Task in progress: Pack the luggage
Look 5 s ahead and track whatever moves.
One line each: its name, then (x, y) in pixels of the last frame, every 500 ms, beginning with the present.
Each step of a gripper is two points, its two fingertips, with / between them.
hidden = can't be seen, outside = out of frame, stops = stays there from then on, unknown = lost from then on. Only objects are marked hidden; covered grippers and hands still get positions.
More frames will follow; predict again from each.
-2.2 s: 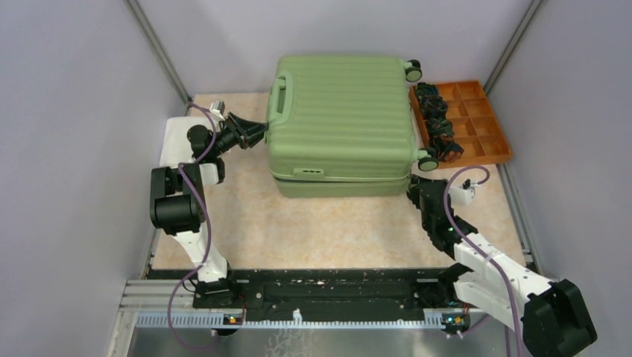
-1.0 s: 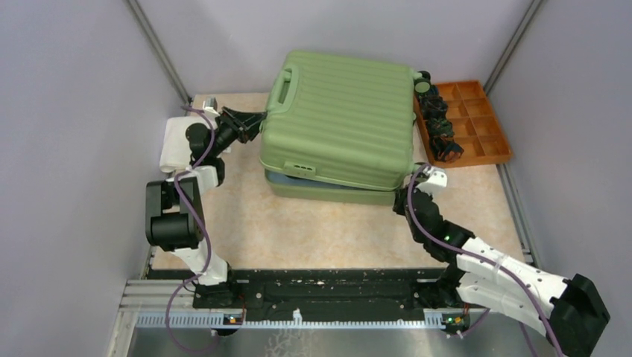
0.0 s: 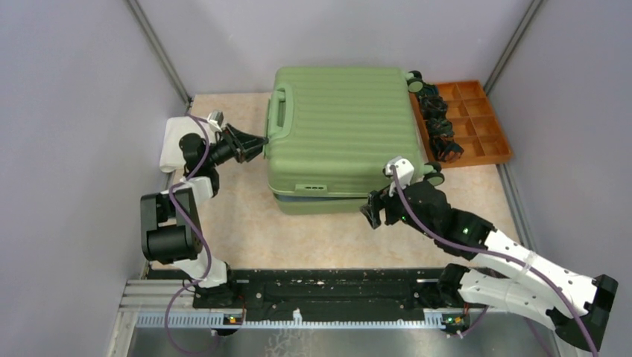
green hard-shell suitcase: (345, 139) (331, 135) (318, 131) (320, 133) (324, 135) (327, 137) (329, 140) (332, 142) (332, 143) (328, 143) (316, 130)
robot's left gripper: (268, 142)/(268, 138) (257, 133)/(257, 129) (241, 118)/(241, 114) (250, 133)/(251, 130) (251, 133)/(252, 130) (253, 144)/(254, 141) (254, 143)/(255, 139) (257, 146)/(259, 143) (257, 144)/(259, 142) (258, 140)/(260, 139) (240, 122)/(241, 121)
robot's right gripper: (362, 206)/(382, 194) (386, 197)/(407, 183) (375, 208)/(388, 192) (378, 215)/(391, 196) (398, 208)/(409, 190) (398, 194)/(401, 190) (397, 195)/(397, 195) (398, 200)/(398, 199) (397, 202)/(398, 202) (391, 213)/(391, 213) (377, 186)/(377, 186)

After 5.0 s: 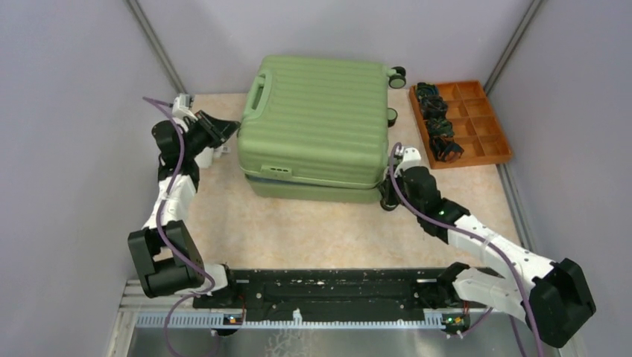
robot's left gripper: (239, 123)/(241, 122) (268, 143)/(268, 143) (249, 154)/(259, 171) (269, 185)/(272, 203) (275, 174)/(277, 187) (279, 173)/(281, 180) (269, 171)/(266, 189) (271, 173)/(271, 182) (273, 170)/(273, 172) (265, 160)/(266, 168) (260, 168)/(260, 179)
robot's right gripper: (377, 185)/(378, 185) (368, 208)/(369, 208) (372, 198)/(372, 198) (365, 208)/(376, 203) (367, 217)/(378, 210) (365, 212)/(377, 205) stops

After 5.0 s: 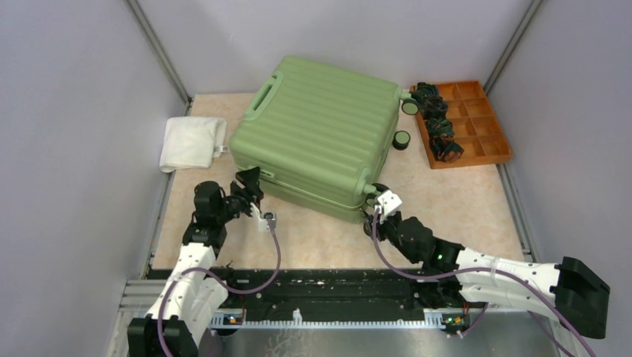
robot's left gripper: (260, 169)/(259, 181) (263, 167)/(264, 172) (267, 162)/(267, 162) (266, 160)/(266, 160) (212, 127)/(212, 127) (202, 139)/(203, 139) (235, 138)/(235, 138) (236, 140)/(236, 140) (234, 141)/(234, 141) (237, 143)/(237, 143) (242, 145)/(242, 145)
robot's right gripper: (363, 215)/(374, 207) (362, 216)/(371, 208) (349, 228)/(371, 207) (352, 223)/(372, 206) (361, 207)/(376, 197) (354, 209)/(371, 195) (350, 214)/(363, 200) (345, 210)/(356, 200) (343, 209)/(353, 202) (351, 210)/(353, 209) (356, 211)/(357, 210)

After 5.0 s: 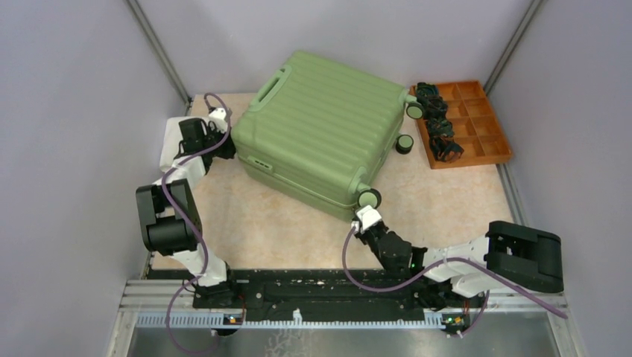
green hard-shell suitcase: (322, 133) (327, 131) (331, 129) (334, 130) (336, 130) (337, 130) (336, 124) (335, 126) (335, 132) stops
robot's left gripper: (242, 145)/(242, 145) (248, 147)/(248, 147) (248, 140)/(248, 140) (271, 154)/(271, 154) (238, 137)/(239, 138) (240, 119)/(246, 119) (255, 118)/(258, 119) (260, 157)/(261, 160) (259, 178)/(260, 180) (258, 184)/(259, 186) (255, 164)/(256, 165)
robot's right gripper: (356, 211)/(358, 210) (356, 215)/(358, 214) (352, 214)/(353, 213) (312, 216)/(314, 215) (324, 221)/(335, 214) (384, 185)/(384, 185) (387, 160)/(388, 160) (391, 157)/(392, 157) (397, 154)/(412, 157) (436, 150)/(463, 165) (417, 151)/(425, 155)

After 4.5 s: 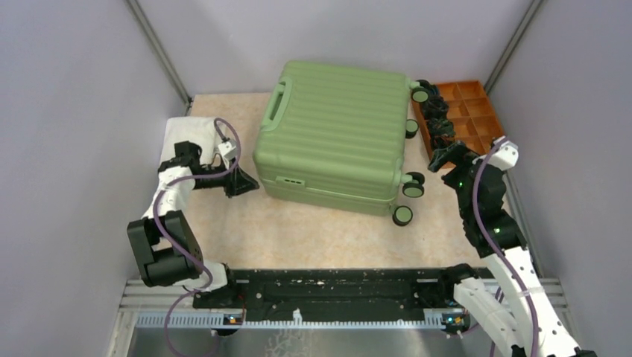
green hard-shell suitcase: (335, 137) (333, 137) (327, 136) (304, 132) stops
robot's left gripper: (258, 183)/(259, 185) (256, 164)/(257, 165) (251, 167)/(252, 167) (235, 169)/(236, 169) stops
robot's right gripper: (436, 150)/(463, 166) (416, 150)/(424, 154) (389, 134)/(396, 137) (377, 125)/(394, 130) (388, 165)/(415, 164) (365, 209)/(391, 204) (354, 201)/(381, 194) (356, 192)/(370, 187) (366, 192)/(367, 191) stops

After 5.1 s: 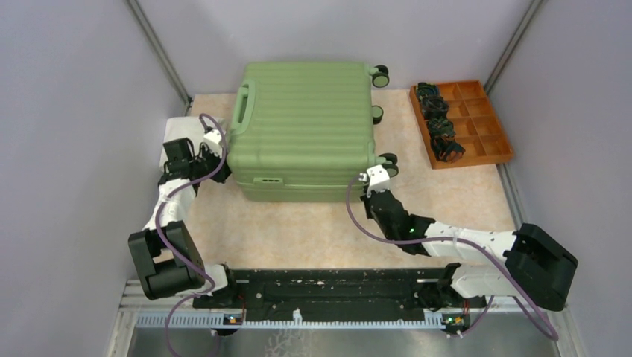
green hard-shell suitcase: (304, 132) (306, 132) (307, 132) (306, 131) (303, 129) (302, 128) (328, 128) (339, 129) stops
robot's left gripper: (239, 166)/(239, 166) (241, 167)/(241, 167) (241, 166)/(241, 166) (238, 162)/(238, 162) (231, 157)/(231, 157) (229, 155)/(229, 155) (264, 168)/(264, 168) (280, 176)/(280, 176) (279, 165)/(279, 165) (273, 163)/(280, 175) (272, 184)/(277, 204)
robot's right gripper: (366, 194)/(367, 193) (367, 194)/(368, 194) (365, 194)/(367, 194) (361, 193)/(362, 193) (354, 193)/(356, 192) (351, 193)/(354, 193) (266, 233)/(284, 219) (297, 229)/(318, 204) (328, 205)/(341, 179) (320, 190)/(326, 171) (315, 187)/(321, 170)

